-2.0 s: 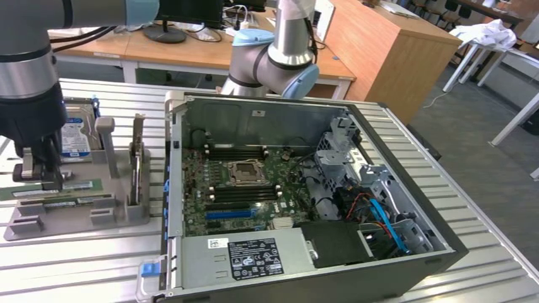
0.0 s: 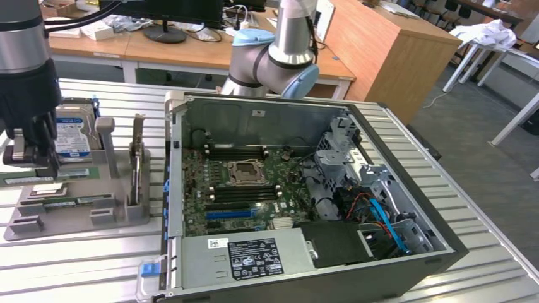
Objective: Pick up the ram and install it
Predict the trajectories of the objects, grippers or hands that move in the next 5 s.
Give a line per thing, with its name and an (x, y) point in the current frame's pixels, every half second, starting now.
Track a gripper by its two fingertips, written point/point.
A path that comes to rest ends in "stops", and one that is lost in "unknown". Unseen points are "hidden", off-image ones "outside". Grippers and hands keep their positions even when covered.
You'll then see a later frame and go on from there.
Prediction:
green RAM stick: (44, 176) (42, 173) (42, 170) (41, 167) (40, 164) (39, 161) (38, 158) (37, 155) (36, 152) (35, 149) (33, 146)
gripper: (49, 173)/(48, 174) (47, 170)/(47, 171) (46, 167)/(46, 168) (45, 164)/(45, 165) (44, 161)/(44, 162) (43, 158)/(43, 159) (42, 155)/(41, 156) (41, 152)/(40, 153) (40, 150)/(39, 151) (39, 147)/(38, 148) (37, 144)/(37, 145)

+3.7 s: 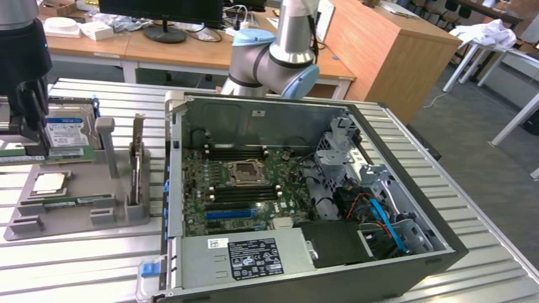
green RAM stick: (36, 154) (35, 151) (34, 148) (33, 145) (32, 142) (30, 139) (29, 134) (27, 129) (26, 126) (24, 123) (23, 120)
gripper: (40, 151)/(40, 152) (39, 149)/(39, 150) (38, 146)/(38, 147) (37, 143)/(37, 144) (36, 140)/(36, 141) (34, 136)/(34, 137) (32, 131)/(32, 132) (30, 125)/(30, 126) (29, 122)/(28, 123) (27, 118)/(27, 119) (26, 115)/(25, 116)

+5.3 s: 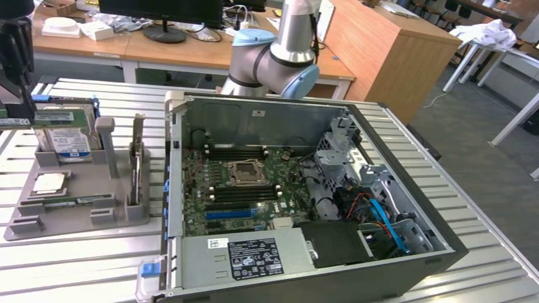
green RAM stick: (22, 118) (27, 118) (31, 119) (36, 119) (41, 120) (46, 120) (52, 121) (57, 121) (62, 121) (67, 122) (72, 122)
gripper: (27, 114)/(26, 115) (32, 115)/(31, 116) (37, 115)/(37, 116) (42, 115)/(42, 116) (47, 116)/(47, 117) (53, 116)/(53, 117) (60, 116)/(59, 117) (66, 117)/(65, 118) (71, 117)/(71, 118) (77, 117)/(77, 118) (82, 118)/(81, 119)

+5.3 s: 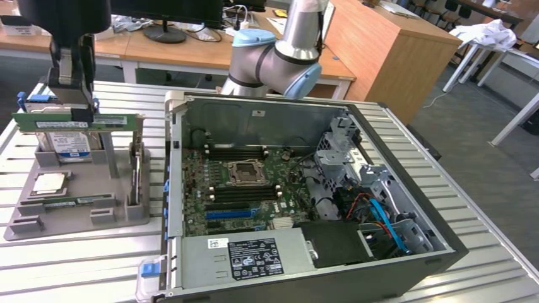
green RAM stick: (75, 122) (80, 123) (85, 123) (90, 123) (95, 123) (100, 124) (104, 124) (107, 124) (111, 124) (115, 124) (117, 124)
gripper: (84, 118)/(84, 119) (89, 118)/(89, 119) (93, 118)/(93, 119) (97, 119)/(97, 120) (102, 119)/(102, 120) (108, 119)/(108, 120) (112, 119)/(112, 120) (115, 120)/(115, 121) (119, 120)/(119, 121) (122, 120)/(122, 121) (125, 120)/(125, 121)

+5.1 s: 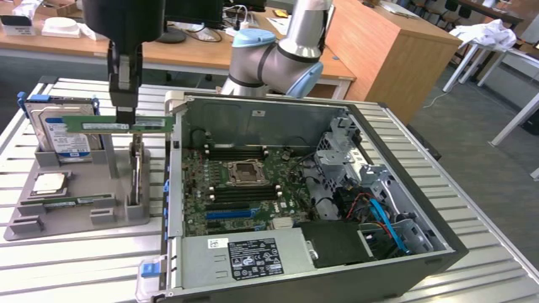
green RAM stick: (118, 125) (121, 125) (123, 125) (125, 125) (127, 125) (130, 125) (133, 125) (136, 125) (139, 126) (142, 126) (144, 126)
gripper: (125, 120)/(125, 121) (127, 120)/(127, 121) (129, 120)/(129, 121) (131, 120)/(131, 121) (134, 121)/(134, 122) (136, 121)/(136, 122) (139, 121)/(139, 122) (142, 121)/(142, 122) (145, 121)/(145, 122) (147, 121)/(147, 122) (150, 122)/(150, 123)

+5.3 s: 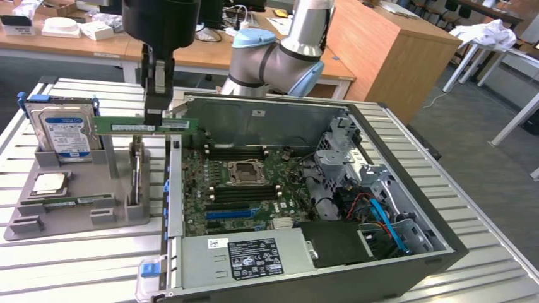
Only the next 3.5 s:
green RAM stick: (146, 126) (148, 126) (150, 126) (153, 126) (155, 126) (158, 126) stops
gripper: (151, 122)/(152, 123) (154, 122)/(154, 123) (156, 122)/(156, 123) (158, 122)/(158, 123) (160, 122)/(160, 123) (163, 122)/(163, 123) (165, 123)/(165, 124) (167, 123)/(167, 124)

